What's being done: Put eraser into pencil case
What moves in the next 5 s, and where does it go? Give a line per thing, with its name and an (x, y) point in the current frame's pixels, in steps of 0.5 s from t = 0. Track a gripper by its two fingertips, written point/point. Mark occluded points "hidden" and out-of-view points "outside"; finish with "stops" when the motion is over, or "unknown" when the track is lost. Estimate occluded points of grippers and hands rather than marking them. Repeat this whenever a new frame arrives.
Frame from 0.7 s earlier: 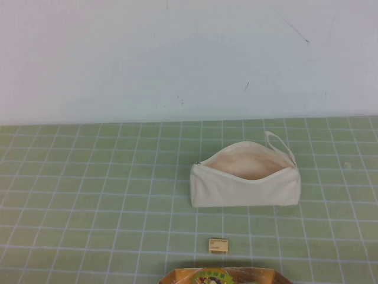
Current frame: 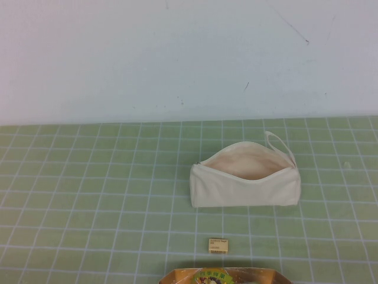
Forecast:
small yellow eraser: (219, 246) (219, 246) (219, 246) (219, 246) (219, 246) (219, 246) (219, 246) (219, 246) (219, 246) (219, 246) (217, 228)
robot's right gripper: outside outside outside outside (248, 160)/(248, 160) (215, 223)/(231, 213) (208, 235)/(230, 231) (203, 237)/(225, 234) (214, 230)/(237, 227) (208, 240)/(232, 237) (205, 250)/(227, 248)

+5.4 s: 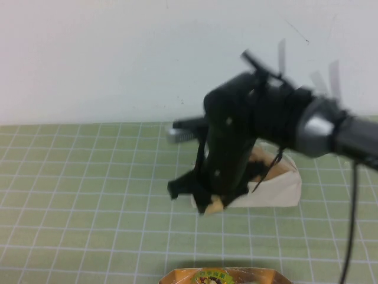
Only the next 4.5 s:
small yellow eraser: (214, 205) (255, 147) hidden hidden hidden hidden hidden hidden hidden hidden
robot's right gripper: (202, 209)/(220, 204) (241, 150)/(258, 144) (237, 149)/(259, 142) (329, 111)/(329, 111) outside outside outside outside outside outside

